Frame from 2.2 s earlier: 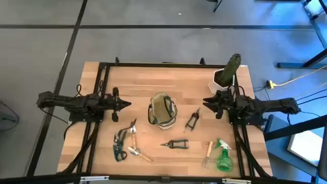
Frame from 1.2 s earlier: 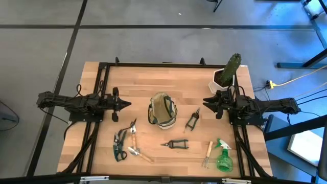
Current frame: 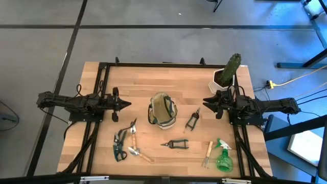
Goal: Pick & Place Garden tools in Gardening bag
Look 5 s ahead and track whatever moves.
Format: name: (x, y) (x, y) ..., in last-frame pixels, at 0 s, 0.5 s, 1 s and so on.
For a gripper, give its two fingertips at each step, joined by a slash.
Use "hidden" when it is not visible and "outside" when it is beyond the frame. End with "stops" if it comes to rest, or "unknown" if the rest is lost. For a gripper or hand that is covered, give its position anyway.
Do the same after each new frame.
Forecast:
robot's left gripper: (132, 104)/(132, 104) (131, 100)/(131, 100) (121, 88)/(121, 88) (124, 87)/(124, 87) (142, 98)/(142, 98) (144, 107)/(144, 107) (143, 111)/(143, 111) (143, 108)/(143, 108) (143, 107)/(143, 107) (141, 113)/(141, 113) (136, 131)/(136, 132)
robot's right gripper: (203, 103)/(203, 99) (203, 103)/(203, 99) (203, 103)/(203, 99) (203, 109)/(202, 104) (204, 113)/(202, 109) (205, 99)/(205, 94) (209, 103)/(208, 97) (212, 92)/(212, 87) (204, 92)/(207, 86) (196, 98)/(200, 91) (192, 92)/(196, 86)

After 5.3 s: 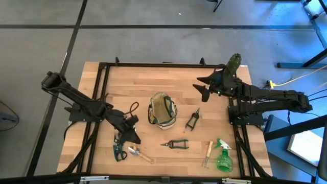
green-handled garden shears: (119, 148) (119, 148) (119, 148) (119, 148) (119, 148) (119, 148) (119, 148) (117, 150) (116, 150) (117, 145) (122, 139)
robot's left gripper: (140, 143)/(140, 145) (126, 140)/(129, 143) (113, 140)/(116, 142) (111, 138)/(115, 139) (113, 137)/(116, 138) (112, 136)/(116, 138) (114, 138)/(117, 140) (118, 139)/(120, 141) (120, 140)/(120, 141) (121, 135)/(122, 136) (124, 129)/(124, 129)
robot's right gripper: (193, 84)/(197, 78) (195, 82)/(199, 75) (195, 79)/(199, 72) stops

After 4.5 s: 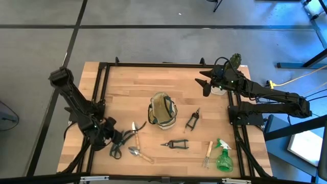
green-handled garden shears: (117, 145) (122, 139) (127, 128) (134, 105) (146, 93) (167, 99) (165, 104) (164, 108) (163, 111) (161, 113) (160, 115)
robot's left gripper: (121, 135)/(122, 136) (124, 129)/(124, 129) (128, 116)/(128, 116) (127, 92)/(127, 92) (142, 84)/(142, 84) (165, 91)/(165, 91) (162, 95)/(162, 95) (161, 99)/(161, 99) (165, 102)/(165, 102) (166, 106)/(166, 106) (162, 102)/(162, 102)

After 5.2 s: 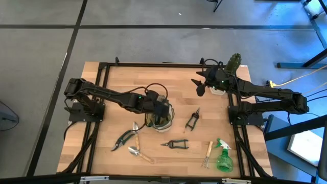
green-handled garden shears: (159, 116) (154, 118) (152, 119) (153, 120) (153, 121) (154, 121) (154, 121) (154, 121) stops
canvas gardening bag: (160, 113) (153, 117) (151, 119) (150, 119) (150, 119) (150, 119) (150, 119) (150, 119) (150, 119) (151, 118) (153, 117)
robot's left gripper: (161, 105)/(161, 105) (154, 109)/(154, 109) (151, 105)/(151, 105) (154, 112)/(154, 112) (154, 113)/(154, 113) (154, 113)/(157, 115) (152, 104)/(158, 109) (149, 112)/(153, 118) (130, 132)/(134, 139) (133, 133)/(135, 135) (141, 128)/(143, 130)
robot's right gripper: (191, 79)/(196, 72) (190, 79)/(195, 73) (190, 79)/(195, 72) (190, 79)/(195, 72) (190, 79)/(195, 73) (190, 79)/(195, 73) (190, 79)/(195, 73) (191, 79)/(195, 72) (190, 84)/(194, 77) (190, 93)/(192, 86) (190, 93)/(192, 86)

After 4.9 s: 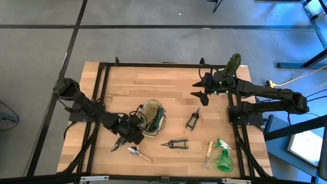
green-handled garden shears: (155, 120) (162, 115) stops
canvas gardening bag: (151, 118) (159, 113) stops
robot's left gripper: (140, 128)/(142, 131) (146, 123)/(148, 125) (142, 128)/(144, 130) (147, 139)/(148, 141) (152, 127)/(153, 130) (153, 121)/(154, 124) (155, 117)/(156, 120) (161, 110)/(162, 113) (163, 117)/(162, 121) (164, 118)/(163, 122) (162, 123)/(161, 126)
robot's right gripper: (190, 93)/(192, 86) (190, 93)/(192, 85) (190, 93)/(192, 85) (190, 94)/(192, 87) (190, 112)/(188, 103) (196, 115)/(195, 106) (202, 110)/(201, 100) (206, 98)/(206, 87) (203, 98)/(204, 87) stops

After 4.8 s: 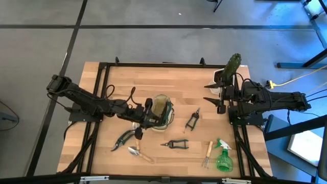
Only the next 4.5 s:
robot's left gripper: (163, 121)/(162, 124) (161, 128)/(160, 131) (156, 133)/(156, 136) (154, 132)/(155, 135) (154, 131)/(154, 134) (155, 109)/(156, 112) (153, 109)/(154, 112) (136, 129)/(136, 131) (130, 136)/(131, 136) (126, 138)/(129, 143)
robot's right gripper: (203, 98)/(204, 87) (203, 98)/(204, 88) (202, 101)/(202, 91) (199, 104)/(199, 94) (198, 107)/(198, 97) (195, 109)/(197, 102) (193, 127)/(192, 119) (190, 123)/(190, 115) (192, 121)/(192, 112) (194, 118)/(194, 109)

